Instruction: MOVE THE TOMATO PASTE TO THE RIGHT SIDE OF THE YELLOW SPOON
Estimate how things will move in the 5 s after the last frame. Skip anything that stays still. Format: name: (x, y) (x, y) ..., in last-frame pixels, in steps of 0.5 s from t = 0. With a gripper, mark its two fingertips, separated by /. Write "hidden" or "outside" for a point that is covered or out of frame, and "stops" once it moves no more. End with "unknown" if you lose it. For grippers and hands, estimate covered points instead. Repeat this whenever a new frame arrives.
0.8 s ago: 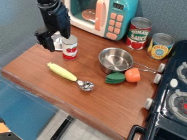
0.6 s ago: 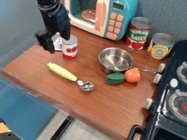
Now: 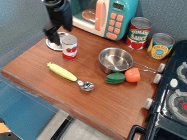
small red and white tomato paste can: (70, 48) (70, 48) (70, 48) (70, 47) (71, 47) (72, 48) (73, 49) (75, 50) (77, 46) (91, 56) (106, 78)
black robot gripper: (58, 45)/(70, 31) (64, 42)/(74, 29) (66, 42)/(74, 32) (65, 43)/(73, 34) (62, 43)/(69, 34) (59, 43)/(67, 35) (64, 47)/(72, 38) (68, 50)/(75, 40) (69, 48)/(76, 38) (81, 59)/(90, 48) (95, 81)/(105, 69)

